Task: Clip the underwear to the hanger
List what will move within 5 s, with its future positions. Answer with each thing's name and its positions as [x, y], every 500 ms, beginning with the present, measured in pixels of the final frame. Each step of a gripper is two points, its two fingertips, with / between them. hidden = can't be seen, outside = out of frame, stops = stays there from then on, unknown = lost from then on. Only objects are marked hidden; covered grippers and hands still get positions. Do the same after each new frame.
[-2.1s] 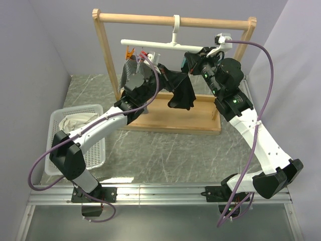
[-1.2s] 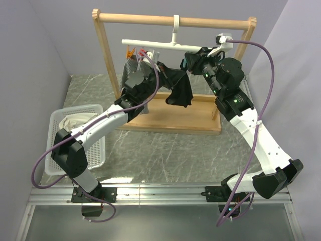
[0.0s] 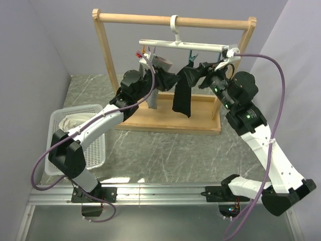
black underwear: [183, 90] [188, 88] [186, 89] [185, 88] [187, 86] [186, 87] [182, 87] [182, 87] [183, 88] [188, 90] [190, 91]
robot's left gripper: [175, 75]/[180, 76] [163, 85]/[171, 90] [168, 96]/[174, 107] [180, 97]/[190, 107] [183, 96]/[187, 98] [176, 96]/[176, 96] [176, 97]/[176, 97] [178, 97]/[178, 97] [177, 97]/[180, 99] [165, 93]/[169, 96] [196, 97]/[198, 98]
robot's right gripper: [185, 67]/[199, 63] [196, 90]/[210, 85] [210, 92]/[223, 91] [211, 98]/[217, 99] [202, 103]/[209, 103] [194, 100]/[201, 99] [189, 105]/[194, 99] [179, 109]/[184, 102] [183, 105]/[183, 105] [196, 109]/[196, 109] [197, 117]/[197, 117]

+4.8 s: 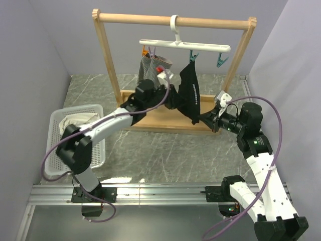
robot's left gripper: [186, 100]/[187, 101] [202, 89]/[204, 90] [196, 95]/[200, 96] [176, 95]/[182, 98] [170, 94]/[176, 96] [162, 89]/[168, 91] [161, 89]/[167, 92] [165, 86]/[171, 95] [198, 73]/[207, 84] [205, 67]/[216, 77] [215, 59]/[225, 70]
robot's right gripper: [198, 116]/[198, 116] [190, 115]/[190, 115] [193, 103]/[193, 103] [191, 102]/[191, 102] [184, 104]/[184, 104] [174, 113]/[180, 109] [178, 112]/[185, 106] [202, 97]/[213, 92] [220, 75]/[233, 71] [228, 57]/[240, 58] [227, 54]/[236, 54]

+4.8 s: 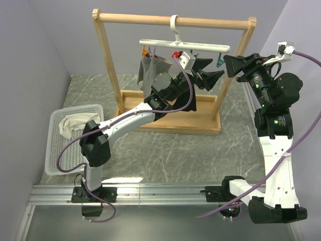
robot's left gripper: [213, 60]/[224, 71] [219, 58]/[226, 65] [221, 59]/[227, 64] [222, 55]/[227, 61] [226, 59]/[228, 61] [226, 60]/[227, 62] [225, 60]/[227, 62] [223, 59]/[228, 65] [193, 81]/[200, 89] [162, 110]/[168, 124] [165, 99]/[163, 113]
robot's right gripper: [226, 55]/[237, 56] [225, 53]/[231, 54] [226, 51]/[229, 51] [224, 52]/[226, 52] [225, 54]/[235, 54] [219, 57]/[231, 56] [217, 54]/[228, 54] [222, 52]/[226, 52] [222, 52]/[225, 52] [220, 53]/[224, 53] [219, 54]/[222, 54]

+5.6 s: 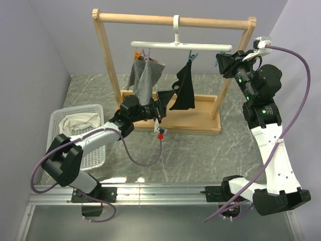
black underwear: [184, 88] [184, 87] [184, 87] [184, 87] [184, 86] [184, 86] [188, 86] [192, 86] [193, 82] [188, 82] [190, 84]
robot's left gripper: [175, 92]/[170, 99] [180, 95]/[174, 102] [183, 98]/[176, 105] [184, 98]/[177, 107] [184, 101]/[181, 104] [187, 100]/[187, 100] [197, 92]/[197, 92] [205, 87]/[205, 87] [205, 71]/[205, 71] [202, 70]/[202, 70] [202, 64]/[202, 64]
robot's right gripper: [218, 54]/[221, 54] [218, 54]/[221, 54] [218, 55]/[221, 54] [218, 55]/[222, 54] [219, 55]/[222, 54] [219, 55]/[223, 54] [219, 54]/[223, 54] [219, 55]/[222, 55] [218, 56]/[221, 56] [217, 57]/[221, 57] [215, 62]/[218, 61]

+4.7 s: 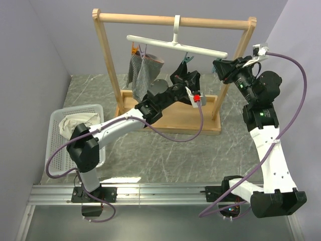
black underwear: [186, 83] [193, 85] [196, 85] [196, 85] [196, 84] [195, 85] [196, 85] stops
robot's left gripper: [198, 72]/[198, 72] [208, 66]/[208, 66] [213, 71]/[213, 71] [212, 69]/[212, 69] [211, 70]/[211, 70] [212, 72]/[212, 72] [212, 71]/[212, 71] stops

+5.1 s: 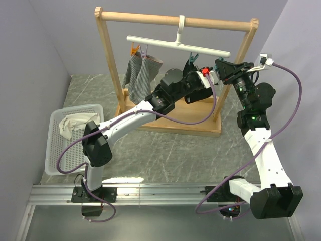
black underwear: [198, 83] [198, 83] [198, 83] [197, 83] [197, 82] [197, 82] [202, 82] [203, 83] [206, 84] stops
white clip hanger: [178, 45] [177, 45] [176, 45] [176, 45] [176, 45] [177, 45] [184, 44] [184, 44] [187, 44] stops
robot's left gripper: [213, 69]/[213, 69] [212, 67]/[212, 67] [213, 66]/[213, 66] [212, 66]/[212, 66] [212, 66]/[212, 66] [211, 65]/[211, 65] [211, 64]/[211, 64] [211, 64]/[211, 64] [208, 65]/[210, 70] [191, 65]/[202, 81] [148, 66]/[165, 78]
robot's right gripper: [217, 60]/[219, 60] [216, 61]/[218, 61] [215, 62]/[218, 62] [215, 62]/[218, 62] [215, 62]/[217, 62] [215, 62]/[219, 62] [213, 61]/[220, 61] [218, 56]/[229, 56] [227, 60]/[240, 59] [226, 67]/[241, 65] [224, 85]/[241, 80]

